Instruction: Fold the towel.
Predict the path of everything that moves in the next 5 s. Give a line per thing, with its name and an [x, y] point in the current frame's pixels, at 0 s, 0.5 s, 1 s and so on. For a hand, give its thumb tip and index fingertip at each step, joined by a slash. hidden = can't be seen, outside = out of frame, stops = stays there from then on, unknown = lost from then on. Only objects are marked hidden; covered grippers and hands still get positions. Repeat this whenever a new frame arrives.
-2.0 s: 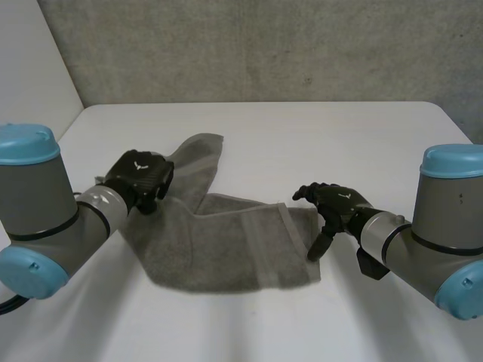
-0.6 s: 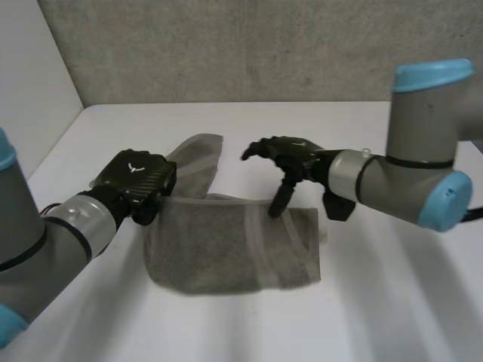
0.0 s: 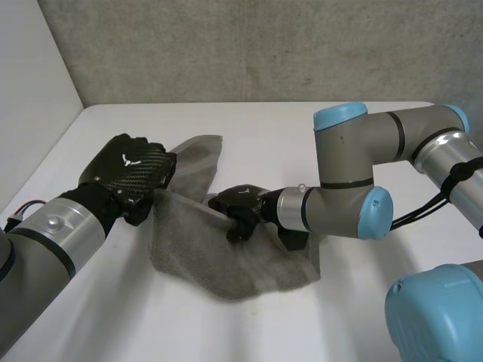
gray towel: [211, 223] [240, 204] [251, 150] [264, 128] [280, 160] [288, 159] [282, 186] [277, 214] [275, 225] stops
left robot hand: [149, 205]/[162, 189] [189, 211]/[201, 191] [203, 103]/[213, 85] [205, 104]/[215, 88] [213, 169]/[223, 152] [204, 130]/[214, 103] [212, 164]/[220, 114] [219, 198]/[226, 126] [226, 250]/[222, 175] [233, 286]/[222, 218] [234, 292]/[226, 236]
right robot hand: [231, 238]/[211, 207] [320, 191]/[305, 173] [328, 90]/[316, 70] [332, 122]/[318, 103] [341, 174]/[324, 151] [352, 134]/[333, 106] [348, 154]/[331, 129] [343, 173]/[330, 153] [342, 188]/[330, 168] [343, 195]/[329, 174] [343, 196]/[329, 175]

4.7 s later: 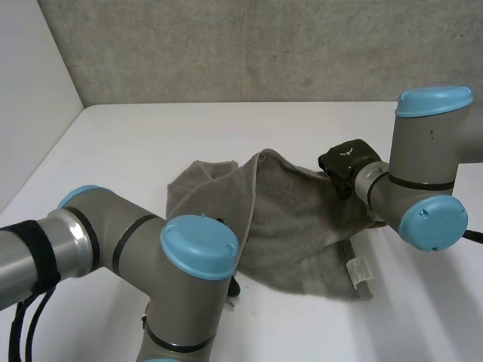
gray towel: [275, 225] [275, 225] [275, 225] [282, 216] [304, 184] [275, 178] [246, 94] [253, 154] [255, 177] stops
left robot hand: [236, 293]/[225, 228] [233, 290]/[226, 241] [229, 287]/[227, 254] [207, 262]/[209, 242] [131, 165]/[135, 149] [135, 130]/[143, 114] [114, 73]/[121, 56] [126, 164]/[135, 150] [131, 203]/[141, 190] [131, 207]/[142, 194] [140, 227]/[151, 205]
right robot hand: [343, 196]/[329, 175] [343, 196]/[329, 175] [343, 196]/[329, 175] [357, 178]/[343, 157] [405, 118]/[389, 96] [370, 133]/[356, 116] [358, 97]/[342, 79] [355, 188]/[340, 171] [367, 224]/[355, 207] [390, 224]/[381, 207] [392, 213]/[382, 194]

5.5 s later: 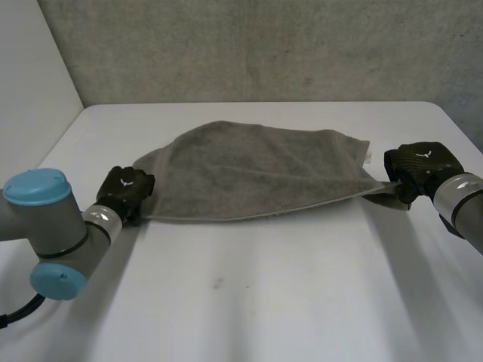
gray towel: [257, 173] [257, 173] [258, 168] [258, 158] [260, 154] [248, 90] [254, 177] [271, 210] [272, 201] stops
left robot hand: [137, 222]/[146, 202] [134, 222]/[145, 204] [130, 214]/[140, 198] [44, 152]/[60, 130] [89, 192]/[103, 177] outside [114, 204]/[127, 188] [103, 231]/[118, 213] [141, 180]/[152, 164] [145, 168]/[162, 129] [142, 183]/[161, 121]
right robot hand: [403, 199]/[394, 181] [405, 197]/[395, 179] [408, 192]/[398, 175] [477, 124]/[463, 107] [451, 191]/[424, 175] outside [393, 204]/[376, 186] [445, 215]/[425, 195] [394, 174]/[381, 158] [394, 165]/[377, 128] [398, 199]/[377, 147]

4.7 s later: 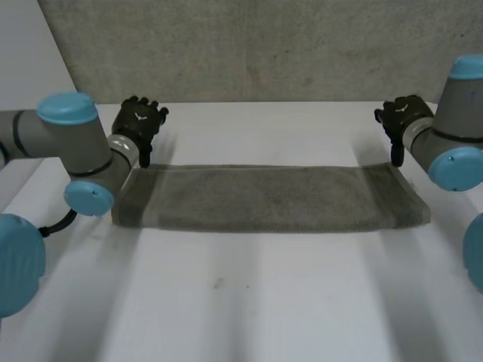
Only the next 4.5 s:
gray towel: [270, 198] [270, 198] [271, 198] [273, 198] [275, 204] [276, 209] [275, 209] [263, 210] [256, 209] [250, 209]
left robot hand: [145, 165]/[167, 112] [140, 195]/[157, 127] [143, 198]/[156, 130] [142, 198]/[156, 129] [141, 191]/[153, 120] [141, 186]/[151, 113] [142, 188]/[153, 115] [144, 187]/[156, 113] [180, 189]/[193, 116] [223, 192]/[237, 120]
right robot hand: [396, 164]/[377, 115] [400, 222]/[378, 168] [401, 223]/[391, 198] [397, 219]/[383, 198] [304, 215]/[288, 194] [244, 214]/[226, 191] [323, 222]/[297, 189] [307, 197]/[286, 172] [299, 195]/[282, 154] [294, 199]/[280, 137]

